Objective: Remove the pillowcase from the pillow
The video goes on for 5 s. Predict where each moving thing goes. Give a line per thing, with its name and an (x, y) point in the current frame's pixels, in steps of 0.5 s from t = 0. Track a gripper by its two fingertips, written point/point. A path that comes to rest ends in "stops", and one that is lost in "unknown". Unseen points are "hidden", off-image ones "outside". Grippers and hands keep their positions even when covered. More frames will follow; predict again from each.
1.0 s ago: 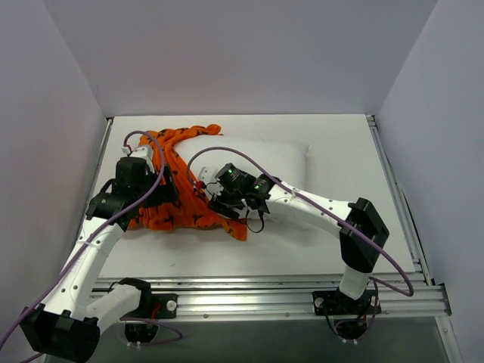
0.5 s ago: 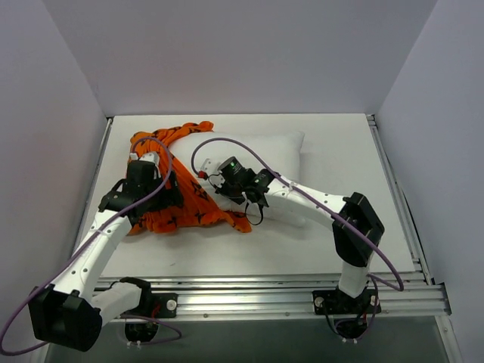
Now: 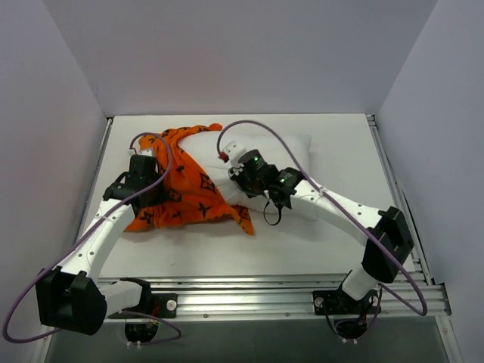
orange patterned pillowcase: (179, 186) (189, 182) (176, 197) (142, 152) (157, 179) (172, 195) stops
white pillow: (240, 173) (278, 169) (320, 177) (336, 120) (294, 153) (276, 165) stops
robot's left gripper: (164, 196)/(164, 196) (141, 180)/(141, 180) (123, 163)/(123, 163) (105, 94)/(105, 94) (198, 194)/(198, 194) (214, 211)/(231, 209) (149, 150)/(174, 142) (55, 138)/(94, 126) outside/(47, 153) (4, 170)/(52, 154) (19, 170)/(64, 155)
robot's right gripper: (244, 183)/(245, 182) (310, 161)/(310, 161) (347, 147)/(347, 147) (353, 88)/(353, 88) (287, 174)/(287, 174) (256, 171)/(262, 171) (306, 118)/(334, 123) (420, 109)/(461, 129) (448, 124)/outside (438, 123)/outside (421, 122)/(467, 136)

